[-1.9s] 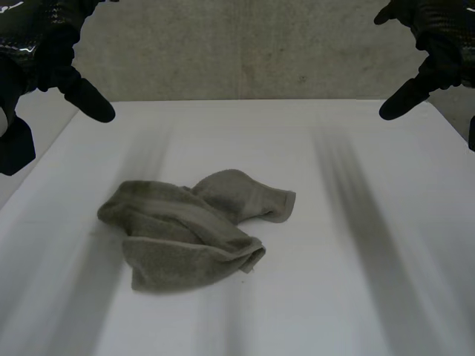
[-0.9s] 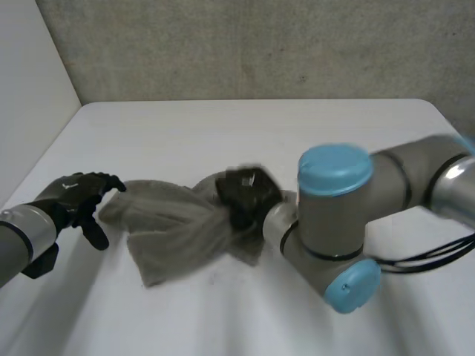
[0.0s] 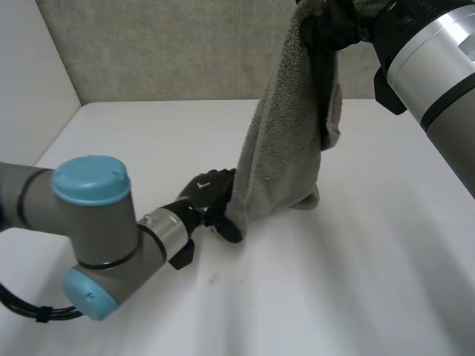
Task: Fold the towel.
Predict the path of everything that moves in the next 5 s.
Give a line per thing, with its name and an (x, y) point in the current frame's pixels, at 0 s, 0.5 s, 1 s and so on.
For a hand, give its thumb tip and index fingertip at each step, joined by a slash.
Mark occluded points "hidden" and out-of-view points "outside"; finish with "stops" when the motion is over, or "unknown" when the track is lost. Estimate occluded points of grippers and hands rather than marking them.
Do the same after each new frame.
grey towel: (292, 121) (268, 162) (234, 214) (230, 217) (230, 184) (220, 172) (211, 185) (212, 187) (217, 187) (229, 187) (240, 186)
left robot hand: (237, 240)/(242, 178) (184, 168)/(198, 135) (175, 202)/(192, 159) (162, 217)/(180, 174) (155, 167)/(165, 140) (153, 167)/(163, 145) (147, 212)/(165, 181) (145, 224)/(165, 181) (151, 221)/(166, 184) (148, 208)/(162, 178) (145, 196)/(158, 172)
right robot hand: (312, 44)/(305, 24) (340, 79)/(329, 60) (323, 159)/(311, 138) (327, 178)/(315, 157) (332, 138)/(321, 116) (331, 154)/(319, 132) (335, 203)/(319, 181) (343, 212)/(327, 189) (346, 212)/(328, 188) (354, 197)/(337, 173) (362, 182)/(345, 158)

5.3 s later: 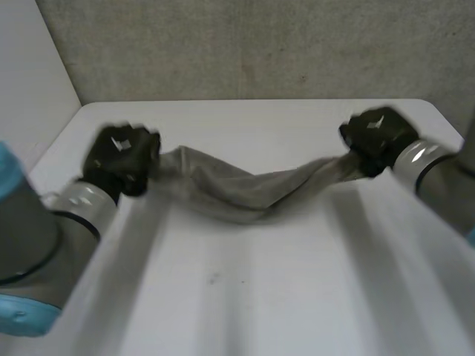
grey towel: (246, 185) (256, 126) (265, 100) (270, 193) (276, 201) (273, 201) (271, 202) (270, 200) (269, 198) (272, 200) (280, 205)
left robot hand: (143, 189)/(155, 168) (115, 84)/(125, 75) (96, 33)/(105, 29) (110, 164)/(116, 143) (102, 167)/(110, 145) (104, 173)/(112, 151) (106, 178)/(114, 156) (107, 178)/(114, 157) (109, 179)/(116, 159) (112, 182)/(120, 162) (121, 182)/(128, 162)
right robot hand: (367, 173)/(350, 149) (395, 83)/(382, 66) (405, 60)/(393, 47) (362, 255)/(337, 225) (391, 241)/(364, 197) (400, 261)/(376, 220) (407, 276)/(387, 237) (407, 264)/(396, 231) (410, 236)/(404, 217) (411, 239)/(403, 220) (416, 228)/(408, 208)

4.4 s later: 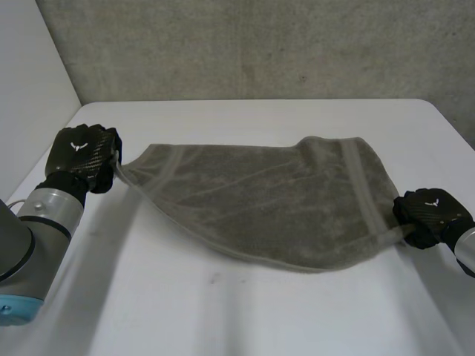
grey towel: (270, 200) (279, 204) (287, 209) (295, 211) (300, 206) (305, 202) (308, 200) (308, 200) (309, 199) (316, 197) (320, 188)
left robot hand: (111, 182)/(118, 162) (119, 182)/(126, 162) (128, 182)/(134, 163) (135, 181)/(142, 162) (139, 179)/(146, 153) (143, 176)/(150, 145) (141, 179)/(152, 146) (141, 196)/(159, 144) (155, 192)/(172, 155) (165, 184)/(177, 161) (165, 179)/(177, 154)
right robot hand: (410, 241)/(402, 222) (415, 230)/(407, 211) (421, 219)/(412, 200) (426, 207)/(417, 185) (432, 189)/(424, 155) (437, 171)/(431, 125) (434, 179)/(425, 127) (413, 201)/(395, 151) (387, 183)/(367, 142) (381, 161)/(372, 147) (393, 146)/(387, 131)

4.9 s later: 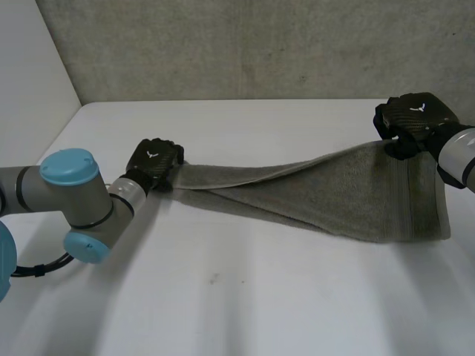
grey towel: (324, 192) (307, 171) (290, 191) (273, 237) (264, 211) (254, 185) (250, 173) (250, 171) (264, 202) (267, 215) (258, 205)
left robot hand: (168, 187)/(180, 162) (150, 145)/(162, 122) (140, 159)/(152, 138) (136, 210)/(148, 193) (134, 203)/(145, 185) (133, 196)/(142, 177) (133, 197)/(142, 178) (134, 203)/(143, 185) (132, 216)/(144, 196) (135, 211)/(146, 191) (138, 195)/(153, 164)
right robot hand: (390, 151)/(384, 136) (406, 126)/(401, 111) (412, 154)/(404, 139) (412, 217)/(398, 203) (392, 218)/(378, 205) (372, 219)/(358, 206) (371, 213)/(360, 201) (383, 203)/(376, 190) (403, 201)/(391, 188) (397, 190)/(385, 176) (366, 171)/(353, 144)

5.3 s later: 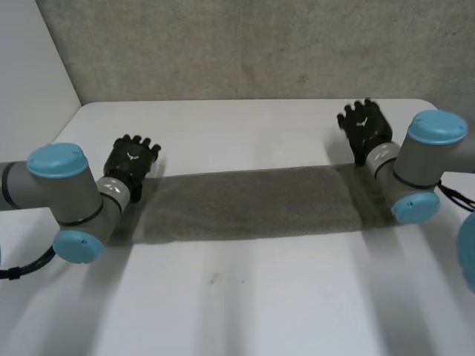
grey towel: (255, 203) (255, 203) (258, 204) (305, 210) (310, 215) (268, 217) (264, 219) (257, 215) (231, 225) stops
left robot hand: (137, 199)/(159, 148) (132, 200)/(151, 134) (145, 218)/(164, 150) (147, 222)/(167, 154) (149, 220)/(169, 150) (152, 215)/(172, 144) (197, 241)/(217, 177) (191, 214)/(209, 141) (155, 192)/(163, 115) (195, 222)/(204, 158) (140, 137)/(145, 45)
right robot hand: (359, 162)/(341, 122) (393, 188)/(376, 146) (406, 218)/(394, 195) (448, 208)/(445, 190) (399, 212)/(387, 181) (271, 224)/(240, 175) (326, 247)/(308, 216) (313, 205)/(293, 180) (227, 248)/(194, 209) (278, 219)/(257, 165) (347, 134)/(337, 60)

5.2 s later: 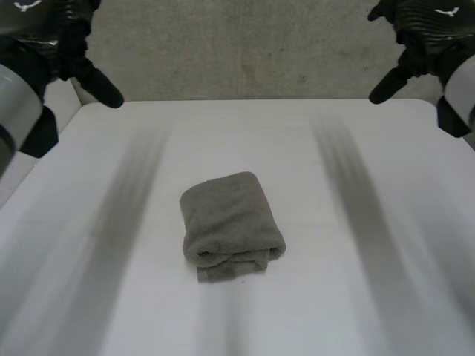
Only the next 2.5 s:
grey towel: (231, 226) (231, 226) (327, 219) (471, 209) hidden hidden
left robot hand: (119, 103)/(121, 0) (134, 134)/(147, 32) (132, 129)/(146, 20) (119, 120)/(127, 6) (107, 112)/(105, 3) (96, 105)/(83, 0)
right robot hand: (374, 99)/(370, 19) (380, 119)/(373, 38) (379, 121)/(372, 37) (382, 121)/(376, 33) (388, 116)/(382, 23) (394, 112)/(389, 13)
human hand: outside (299, 176)/(292, 177) (260, 179)/(255, 173) outside outside outside

